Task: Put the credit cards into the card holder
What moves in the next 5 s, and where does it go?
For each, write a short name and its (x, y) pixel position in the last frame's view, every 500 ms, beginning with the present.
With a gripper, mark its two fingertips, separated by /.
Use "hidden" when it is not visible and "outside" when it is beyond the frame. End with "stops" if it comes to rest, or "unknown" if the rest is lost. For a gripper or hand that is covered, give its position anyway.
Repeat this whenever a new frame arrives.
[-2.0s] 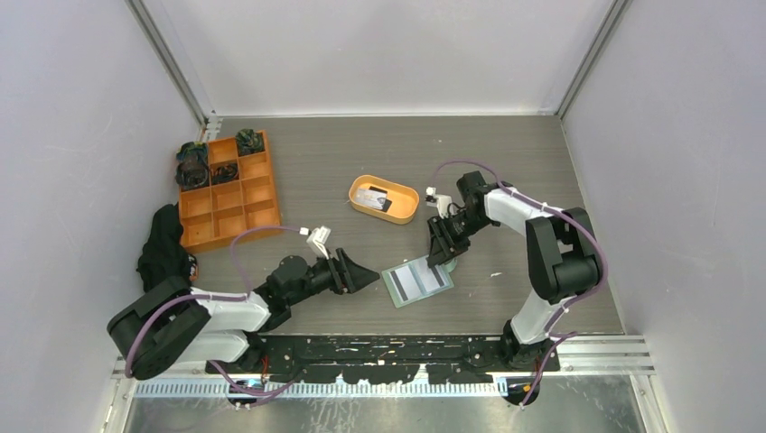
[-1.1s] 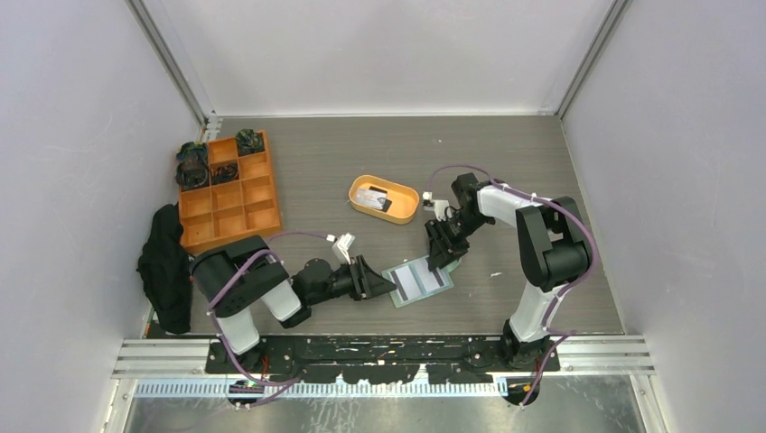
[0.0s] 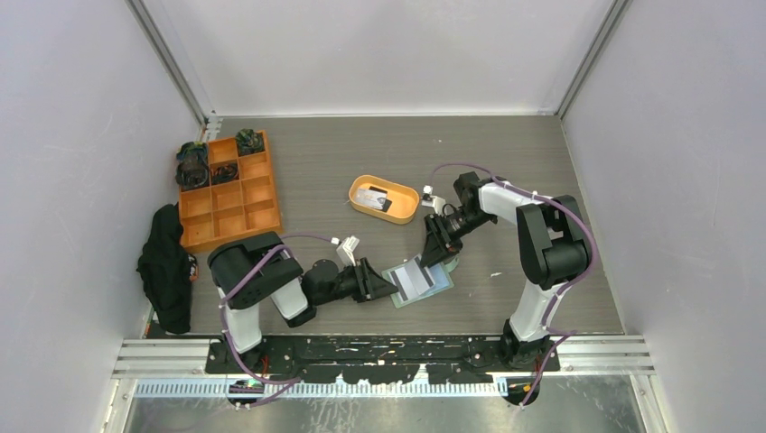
orange oval tray: (383, 199) (383, 199) (383, 199) (383, 199) (383, 199) (383, 200) (384, 203) (390, 230) (400, 215) (412, 200) (415, 204)
silver credit card: (371, 199) (371, 199) (371, 199) (371, 199) (371, 199) (371, 199) hidden (383, 223) (388, 211) hidden hidden
robot's left gripper: (393, 288)/(398, 287) (394, 288)/(399, 287) (394, 288)/(398, 287) (387, 286)/(392, 285) (365, 262)/(376, 263) (313, 258)/(337, 263) (309, 271)/(333, 274) (314, 277)/(336, 279) stops
robot's right gripper: (421, 265)/(426, 265) (418, 264)/(422, 265) (409, 277)/(413, 278) (409, 277)/(413, 276) (410, 245)/(422, 218) (373, 224)/(384, 204) (387, 237)/(388, 229) (415, 265)/(412, 260) (429, 236)/(428, 230) (429, 236)/(430, 212) (399, 220)/(412, 205)

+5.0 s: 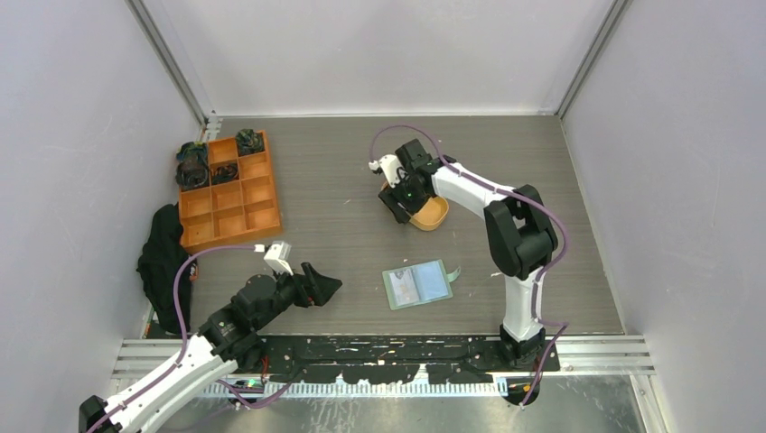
orange oval tray: (415, 205) (409, 220) (403, 236) (402, 242) (402, 242) (402, 242) (402, 242) (399, 243) (394, 246) stops
robot's left gripper: (319, 280)/(340, 280) (319, 280)/(340, 281) (322, 281)/(342, 281) (329, 280)/(347, 280) (330, 283)/(346, 281) (339, 275)/(357, 273) (345, 270)/(363, 268) (351, 267)/(368, 265) (353, 267)/(369, 265) (351, 259)/(369, 257) (355, 255)/(371, 254)
robot's right gripper: (399, 220)/(413, 206) (405, 221)/(406, 220) (411, 254)/(410, 253) (416, 253)/(412, 240) (398, 227)/(410, 212) (393, 235)/(406, 234) (387, 240)/(401, 238) (383, 243)/(396, 240) (374, 248)/(385, 247) (379, 240)/(392, 237) (382, 241)/(397, 238)

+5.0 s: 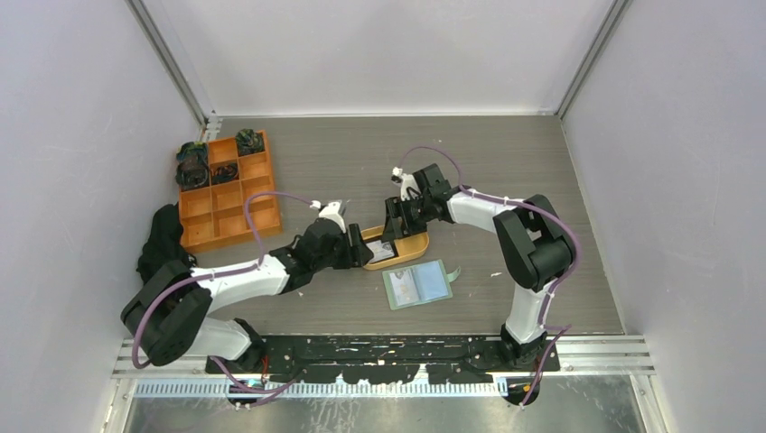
black credit card: (382, 250) (381, 251) (376, 252) (375, 252) (376, 254) (378, 253) (380, 250) (383, 246) (394, 239) (403, 233) (411, 231)
robot's left gripper: (354, 254)/(372, 253) (360, 254)/(362, 254) (355, 253)/(356, 253) (354, 252)/(355, 252) (354, 251)/(355, 251) (354, 250)/(354, 249) (357, 245)/(358, 244) (357, 245)/(358, 244) (358, 244)/(358, 244) stops
robot's right gripper: (382, 241)/(397, 237) (376, 242)/(390, 241) (372, 240)/(384, 240) (369, 236)/(375, 236) (369, 249)/(372, 249) (372, 251)/(377, 251) (376, 247)/(379, 248) (386, 240)/(389, 242) (395, 239)/(395, 239) (408, 230)/(408, 230) (410, 231)/(411, 231)

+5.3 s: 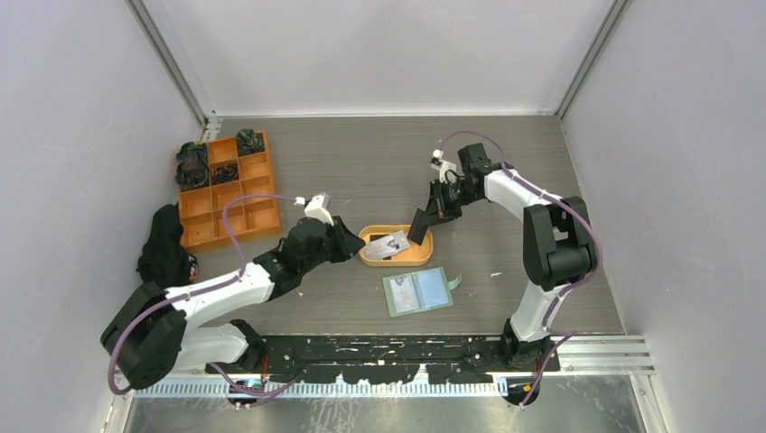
black credit card: (419, 226) (420, 227) (413, 252) (408, 277) (409, 284) (409, 287) (407, 280) (405, 274) (410, 271) (420, 266) (426, 258)
robot's left gripper: (359, 242)/(364, 241) (354, 253)/(369, 257) (380, 271)/(388, 287) (385, 277)/(391, 296) (390, 287)/(396, 307) (406, 291)/(409, 299) (406, 291)/(406, 292) (406, 284)/(406, 285) (405, 279)/(408, 285) (395, 284)/(398, 287) (400, 279)/(401, 280)
robot's right gripper: (421, 226)/(421, 226) (428, 217)/(428, 216) (416, 253)/(416, 252) (411, 276)/(411, 275) (411, 283)/(411, 282) (411, 286)/(411, 286) (411, 276)/(409, 265) (407, 258)/(406, 253) (407, 263)/(407, 263) (424, 252)/(424, 252) (428, 248)/(428, 248)

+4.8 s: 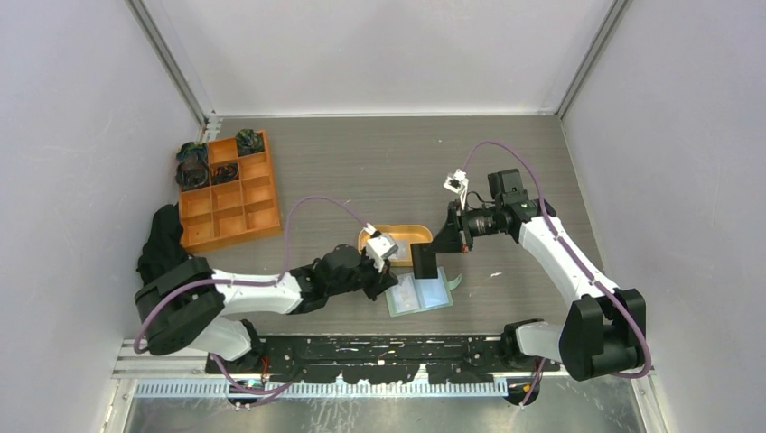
green card holder: (418, 292) (418, 292) (418, 292) (418, 292) (418, 292) (418, 292) (416, 276) (414, 259) stops
orange oval tray: (396, 245) (394, 237) (388, 214) stops
black credit card: (424, 261) (427, 257) (424, 259) (423, 262) (427, 268) (440, 252) (443, 249) (434, 255) (425, 256) (422, 251) (419, 245)
silver credit card: (385, 249) hidden (382, 219) stops
robot's left gripper: (397, 279)/(398, 280) (398, 260)/(399, 260) (389, 237)/(394, 240) (369, 275)/(382, 277) (379, 303)/(391, 317) (409, 298)/(413, 321) (407, 272)/(413, 284) (393, 271)/(404, 286) (377, 277)/(389, 280) (374, 271)/(388, 270) (374, 269)/(388, 268)
robot's right gripper: (427, 249)/(427, 249) (429, 246)/(430, 246) (428, 253)/(428, 253) (428, 251)/(428, 251) (433, 259)/(434, 259) (455, 235)/(455, 235) (454, 237)/(454, 237) (435, 247)/(435, 247) (431, 243)/(431, 243) (429, 236)/(429, 236) (425, 234)/(425, 234)

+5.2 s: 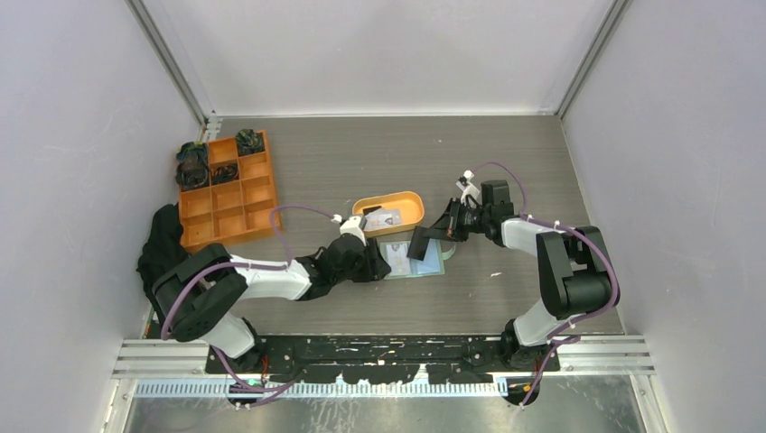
green card holder: (413, 258) (413, 258) (413, 258) (414, 261) (415, 264) (416, 266) (418, 268) (420, 270) stops
black credit card: (418, 243) (420, 246) (417, 251) (415, 257) (414, 261) (415, 264) (418, 267) stops
robot's left gripper: (375, 268)/(389, 267) (377, 267)/(389, 266) (381, 267)/(392, 266) (382, 266)/(393, 265) (384, 265)/(393, 264) (385, 265)/(393, 264) (386, 265)/(393, 265) (388, 265)/(395, 265) (391, 266)/(397, 265) stops
robot's right gripper: (425, 234)/(425, 234) (426, 237)/(426, 237) (423, 242)/(423, 242) (421, 250)/(421, 250) (420, 252)/(420, 252) (422, 255)/(422, 255) (425, 259)/(425, 259) (429, 261)/(429, 262) (432, 262)/(432, 262) (431, 259)/(431, 259) (429, 256)/(429, 256)

